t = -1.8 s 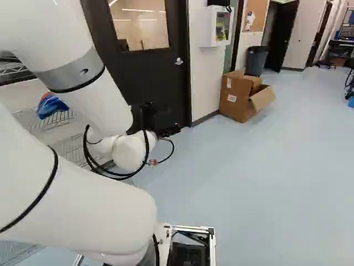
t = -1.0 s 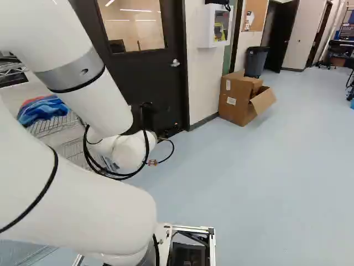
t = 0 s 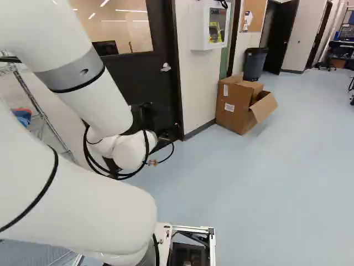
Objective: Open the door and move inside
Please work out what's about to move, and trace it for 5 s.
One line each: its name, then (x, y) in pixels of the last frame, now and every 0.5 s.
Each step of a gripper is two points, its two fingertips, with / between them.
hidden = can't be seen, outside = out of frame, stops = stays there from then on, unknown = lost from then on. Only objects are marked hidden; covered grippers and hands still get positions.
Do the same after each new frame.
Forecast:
dark door with window and lever handle: (118, 77) (113, 79) (113, 81) (115, 83) (113, 85) (108, 87) (105, 89) stops
black robot gripper: (180, 129)/(176, 125) (180, 129)/(176, 125) (180, 129)/(176, 125) (180, 129)/(176, 125) (180, 129)/(176, 125) (180, 129)/(176, 125) (180, 129)/(176, 125) (180, 128)/(176, 124) (180, 120)/(176, 117) (179, 110)/(176, 107) (179, 101)/(176, 97)

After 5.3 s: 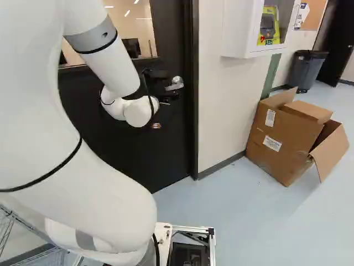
black robot gripper: (180, 95)/(176, 92) (179, 89)/(175, 86) (178, 83)/(175, 80) (178, 83)/(175, 80) (178, 87)/(175, 84) (179, 92)/(175, 90) (179, 97)/(175, 94) stops

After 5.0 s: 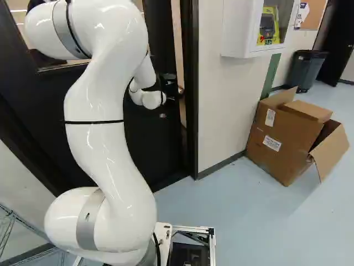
dark door with window and lever handle: (97, 89) (95, 88) (94, 88) (93, 88) (92, 87) (90, 87) (88, 86) stops
black robot gripper: (178, 96)/(175, 93) (175, 95)/(172, 92) (172, 95)/(169, 92) (165, 96)/(162, 93) (159, 95)/(156, 93) (154, 94)/(151, 92) (151, 94)/(148, 91) (150, 95)/(147, 92) (149, 96)/(147, 93) (151, 99)/(148, 96) (153, 102)/(150, 100)

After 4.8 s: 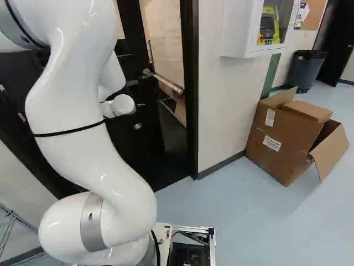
dark door with window and lever handle: (87, 86) (87, 86) (87, 86) (87, 86) (87, 86) (87, 86) (89, 86) (95, 85) (101, 85) (111, 84) (128, 83)
black robot gripper: (152, 101)/(149, 98) (156, 105)/(153, 102) (160, 109)/(157, 106) (167, 111)/(163, 107) (174, 112)/(171, 109) (181, 113)/(178, 110) (185, 114)/(181, 110) stops

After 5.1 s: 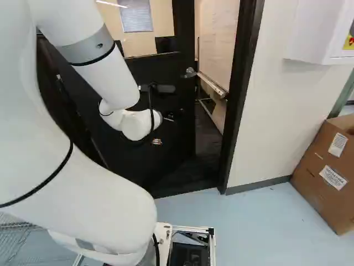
dark door with window and lever handle: (131, 83) (150, 83) (148, 84) (147, 84) (147, 85) stops
black robot gripper: (185, 114)/(181, 110) (185, 114)/(181, 110) (185, 114)/(181, 110) (185, 114)/(181, 110) (185, 114)/(181, 110) (185, 113)/(181, 110) (184, 113)/(181, 110) (183, 113)/(180, 109) (182, 112)/(179, 109) (180, 112)/(177, 108) (178, 111)/(175, 108)

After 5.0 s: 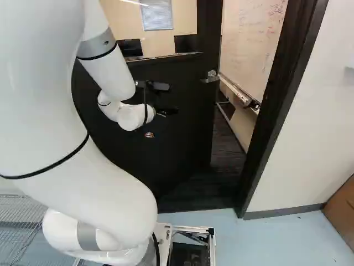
dark door with window and lever handle: (145, 86) (142, 86) (138, 85) (132, 85) (127, 84) (121, 83) (113, 82) (105, 82) (97, 82) (91, 82) (87, 83)
black robot gripper: (178, 111)/(175, 108) (176, 110)/(173, 107) (173, 110)/(170, 106) (169, 108)/(166, 105) (163, 107)/(161, 104) (157, 106)/(155, 103) (152, 105)/(150, 101) (148, 103)/(146, 100) (144, 103)/(142, 99) stops

